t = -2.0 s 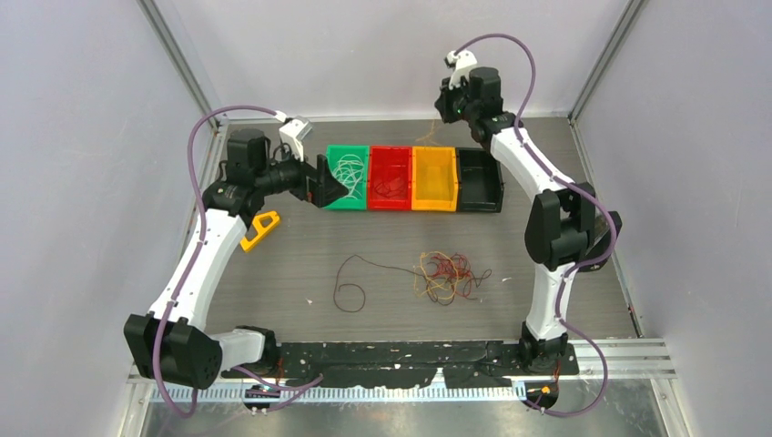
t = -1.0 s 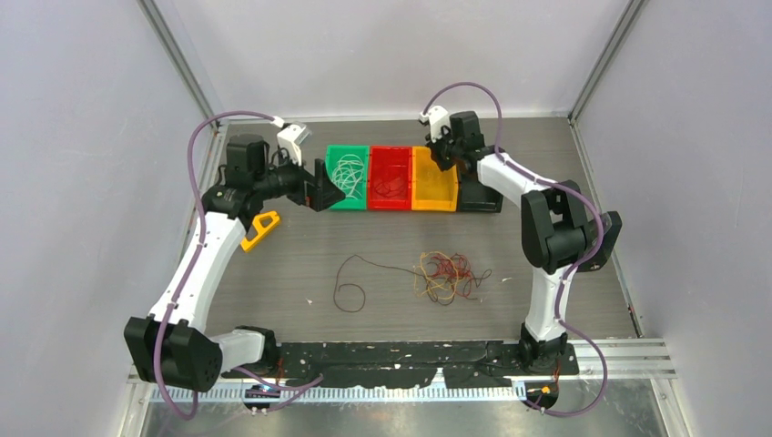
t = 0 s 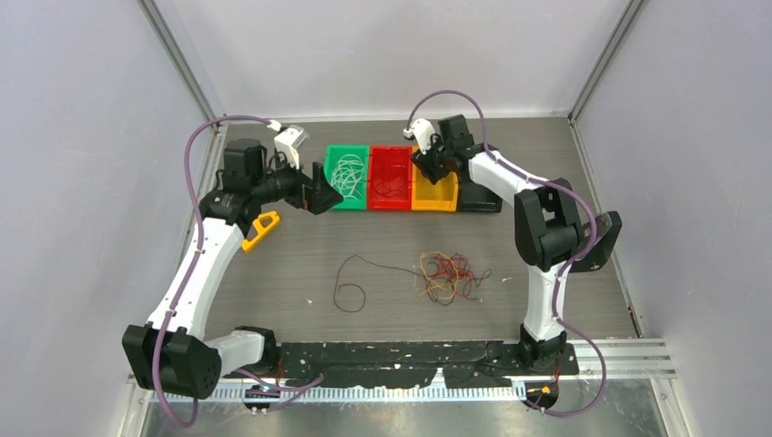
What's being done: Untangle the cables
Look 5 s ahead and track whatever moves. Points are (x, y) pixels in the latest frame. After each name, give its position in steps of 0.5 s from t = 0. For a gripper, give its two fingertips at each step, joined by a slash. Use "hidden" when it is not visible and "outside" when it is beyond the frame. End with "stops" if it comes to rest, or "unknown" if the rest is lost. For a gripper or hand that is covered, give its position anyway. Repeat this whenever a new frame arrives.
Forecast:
robot's left gripper: (317, 184)/(342, 196) (317, 184)/(343, 196) (318, 184)/(343, 197) (317, 185)/(342, 200) (317, 186)/(342, 200) (317, 189)/(342, 204) (315, 189)/(340, 204) (343, 190)/(363, 208) (423, 222)/(433, 243) (407, 212)/(420, 234) (398, 205)/(413, 226)
robot's right gripper: (424, 175)/(434, 162) (420, 153)/(441, 129) (443, 170)/(458, 155) (449, 206)/(458, 194) (450, 189)/(450, 189) (441, 181)/(442, 181) (431, 187)/(433, 184) (433, 177)/(445, 157) (472, 226)/(488, 216) (451, 179)/(465, 165) (448, 178)/(451, 174)

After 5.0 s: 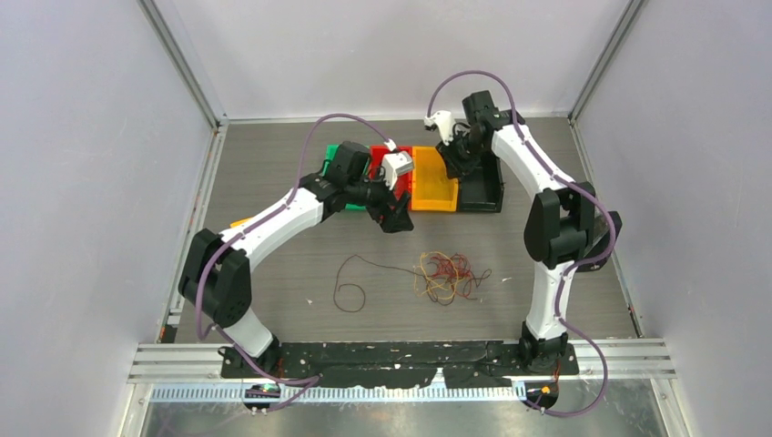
yellow cable: (439, 275) (439, 275) (439, 275) (439, 275) (439, 275) (439, 275) (440, 271) (427, 247) (394, 227) (388, 219) (405, 222)
robot's left gripper: (398, 205)/(413, 226) (390, 199)/(405, 218) (388, 199)/(404, 217) (392, 196)/(408, 217) (421, 218)/(432, 242) (439, 237)/(445, 261) (436, 252)/(436, 253) (396, 182)/(396, 183) (333, 125)/(334, 126) (358, 160)/(358, 161) (381, 162)/(382, 163)
robot's right gripper: (449, 177)/(451, 174) (442, 171)/(442, 171) (433, 185)/(433, 185) (428, 167)/(443, 149) (466, 196)/(482, 183) (472, 256)/(486, 252) (454, 265)/(465, 259) (459, 266)/(462, 263) (457, 271)/(467, 262) (452, 232)/(468, 204) (424, 200)/(440, 163)

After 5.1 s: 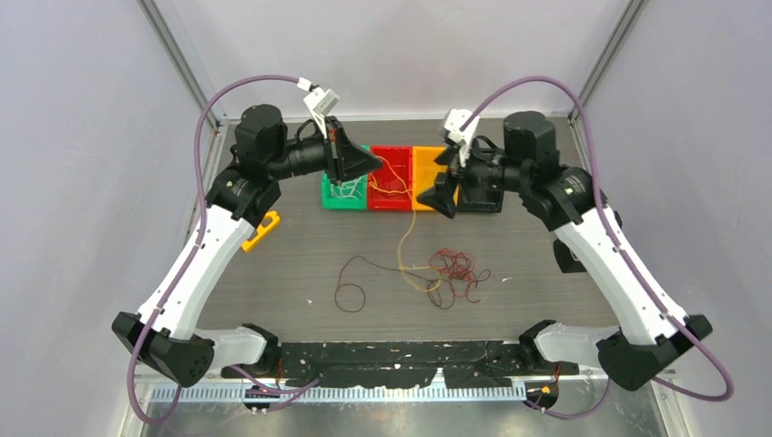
yellow cable: (407, 222) (409, 202) (402, 179) (406, 154) (423, 149) (450, 176) (439, 178) stops
robot's left gripper: (383, 162)/(384, 162) (380, 147)/(381, 147) (354, 140)/(354, 140) (410, 184)/(410, 184) (339, 158)/(359, 167) (325, 165)/(348, 174) (317, 169)/(342, 178) (308, 175)/(334, 184) (307, 179)/(334, 187) (331, 185)/(354, 202) (409, 260)/(415, 283)
robot's right gripper: (418, 198)/(434, 162) (400, 197)/(401, 190) (399, 180)/(400, 179) (401, 119)/(402, 118) (450, 115)/(451, 114) (453, 144)/(454, 144) (436, 149)/(437, 149) (422, 152)/(422, 152) (428, 156)/(436, 154) (429, 157)/(454, 143) (462, 262)/(475, 251)

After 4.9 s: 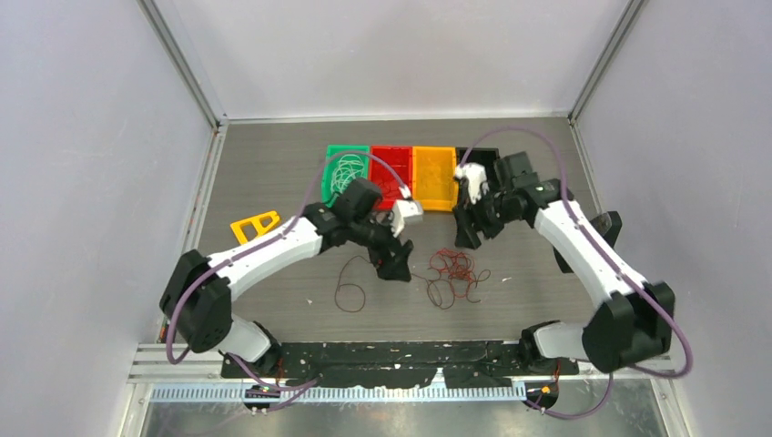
dark brown cable: (405, 282) (405, 282) (403, 284) (378, 248) (367, 211) (360, 267) (350, 273) (348, 277) stops
red cable: (457, 272) (457, 272) (460, 271) (453, 253) (444, 250) (404, 268) stops
robot's left gripper: (402, 253)/(410, 277) (427, 268)/(428, 295) (417, 291)/(417, 293) (358, 185)/(359, 186) (336, 167)/(337, 169) (365, 213)/(366, 214) (360, 232)/(361, 233) (346, 230)/(356, 232) (330, 256)/(350, 257) (342, 229)/(352, 236) (349, 243)/(353, 254)
robot's right gripper: (457, 244)/(473, 230) (463, 270)/(475, 260) (471, 266)/(477, 261) (480, 265)/(483, 262) (480, 265)/(482, 263) (445, 242)/(459, 213) (395, 261)/(406, 237) (379, 245)/(379, 244) (382, 240)/(382, 240) (388, 250)/(389, 250) (389, 250)/(389, 250)

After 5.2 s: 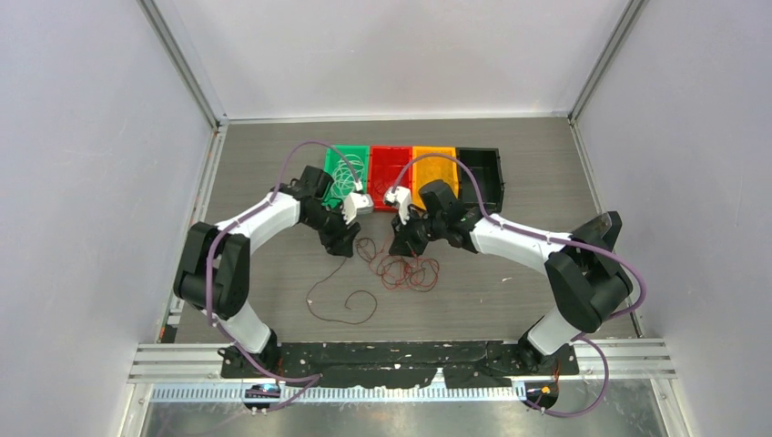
dark brown cable: (346, 280) (346, 280) (346, 280) (323, 227) (310, 196) (337, 260) (358, 305) (362, 305) (365, 306) (367, 310) (369, 314)
robot's left gripper: (349, 243)/(353, 255) (347, 235)/(353, 249) (353, 247)/(354, 248) (311, 154)/(311, 155) (302, 141)/(303, 142) (323, 226)/(323, 227) (353, 286)/(354, 287) (365, 282)/(366, 282) (372, 280)/(373, 280) stops
robot's right gripper: (390, 253)/(391, 252) (394, 258)/(394, 258) (398, 255)/(398, 255) (435, 251)/(435, 251) (452, 271)/(457, 248) (433, 250)/(442, 221) (419, 292)/(417, 255) (389, 319)/(373, 285) (374, 318)/(347, 296) (380, 316)/(352, 298) (365, 304)/(364, 303)

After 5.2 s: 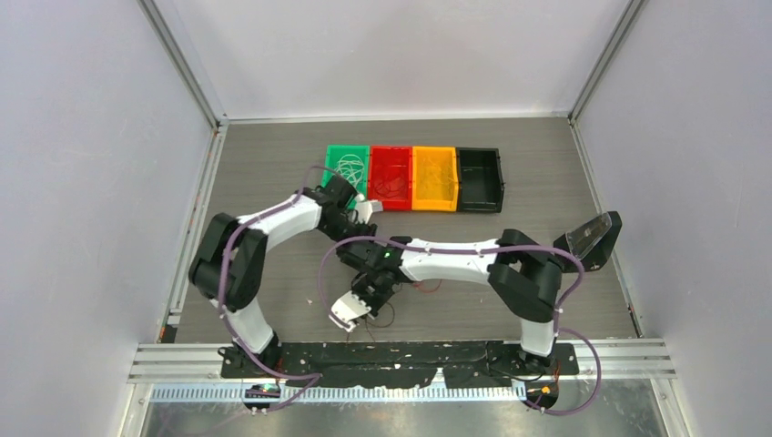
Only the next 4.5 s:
dark brown cable: (370, 316) (379, 275) (414, 188) (461, 120) (485, 132) (494, 156) (488, 174) (496, 183) (494, 183) (482, 179)
robot's left gripper: (370, 271)/(376, 271) (321, 197)/(344, 204) (311, 189)/(336, 198) (312, 187)/(337, 196) (313, 186)/(338, 194) (312, 183)/(338, 190) (309, 187)/(336, 195) (309, 189)/(335, 196) stops
robot's right gripper: (368, 305)/(367, 304) (382, 252)/(382, 251) (433, 144)/(433, 143) (484, 84)/(485, 83) (502, 108)/(502, 108) (505, 132)/(506, 132) (500, 164)/(501, 164) (497, 184)/(498, 184) (513, 198)/(514, 198) (474, 168)/(474, 168)

